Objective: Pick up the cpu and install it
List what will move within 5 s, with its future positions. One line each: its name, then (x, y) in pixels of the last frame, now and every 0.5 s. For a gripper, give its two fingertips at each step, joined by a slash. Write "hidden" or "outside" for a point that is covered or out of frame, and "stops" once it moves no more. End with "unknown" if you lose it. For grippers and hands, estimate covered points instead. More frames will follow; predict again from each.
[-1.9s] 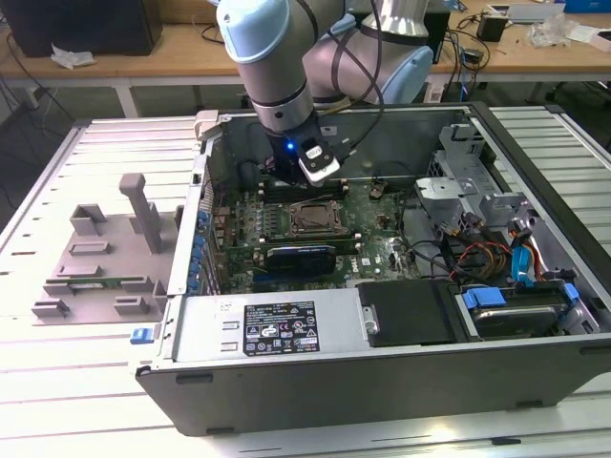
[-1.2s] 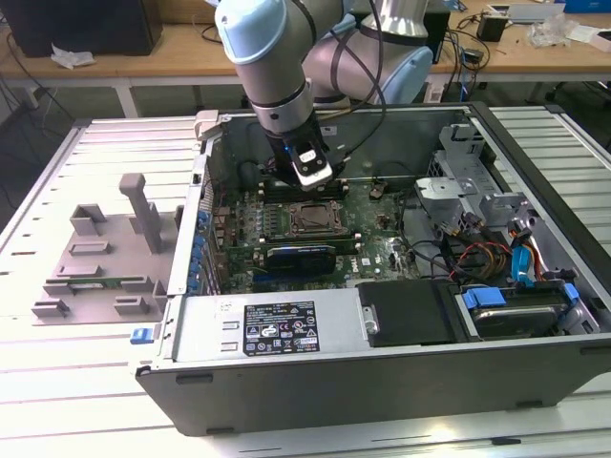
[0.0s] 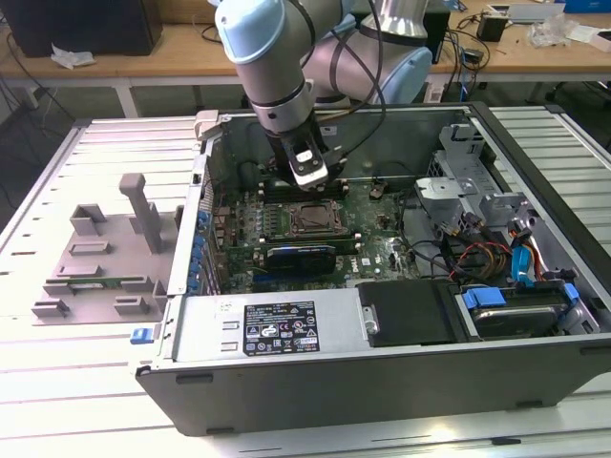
gripper: (319, 199)/(318, 199) (319, 200)/(319, 200) (319, 200)/(319, 200) (319, 199)/(319, 199) (320, 193)/(319, 193) (320, 185)/(320, 185) (321, 177)/(321, 177) (321, 176)/(321, 176) (315, 178)/(315, 178) (304, 182)/(303, 182) (305, 183)/(305, 183)

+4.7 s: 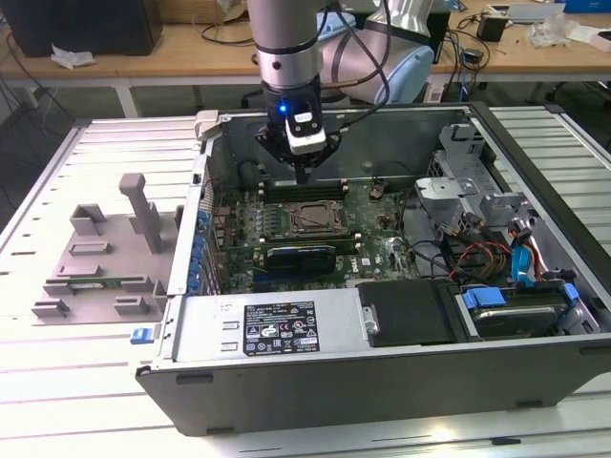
gripper: (304, 182)/(303, 182) (305, 185)/(305, 185) (305, 189)/(305, 189) (305, 191)/(305, 191) (306, 194)/(305, 194) (306, 197)/(305, 197) (306, 198)/(306, 198) (314, 199)/(314, 199) (315, 202)/(314, 202) stops

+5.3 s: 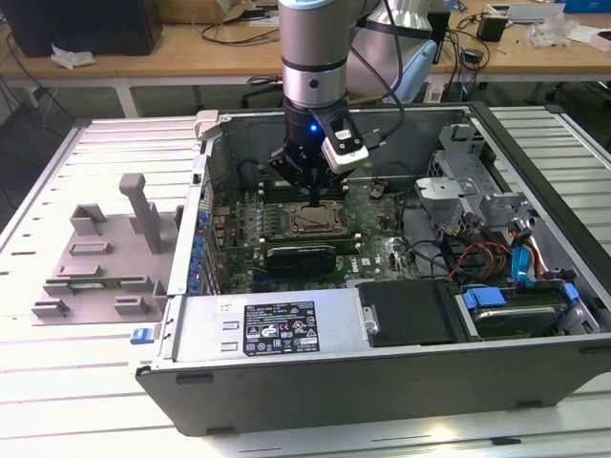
gripper: (315, 205)/(315, 205) (315, 206)/(315, 206) (315, 208)/(315, 208) (316, 211)/(315, 211) (316, 214)/(316, 214) (316, 218)/(316, 218) (314, 222)/(314, 222) (311, 224)/(310, 224) (309, 226)/(309, 226) (306, 228)/(306, 228) (305, 229)/(305, 229)

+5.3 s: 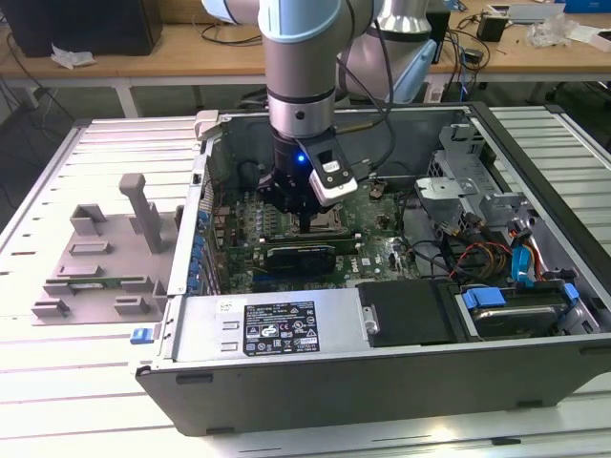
gripper: (305, 229)/(305, 229) (303, 233)/(303, 233) (300, 232)/(300, 232) (299, 234)/(299, 234) (296, 232)/(295, 232) (292, 231)/(292, 231) (291, 232)/(291, 232) (291, 230)/(290, 230) (291, 230)/(290, 230) (290, 217)/(290, 217) (291, 205)/(291, 205)

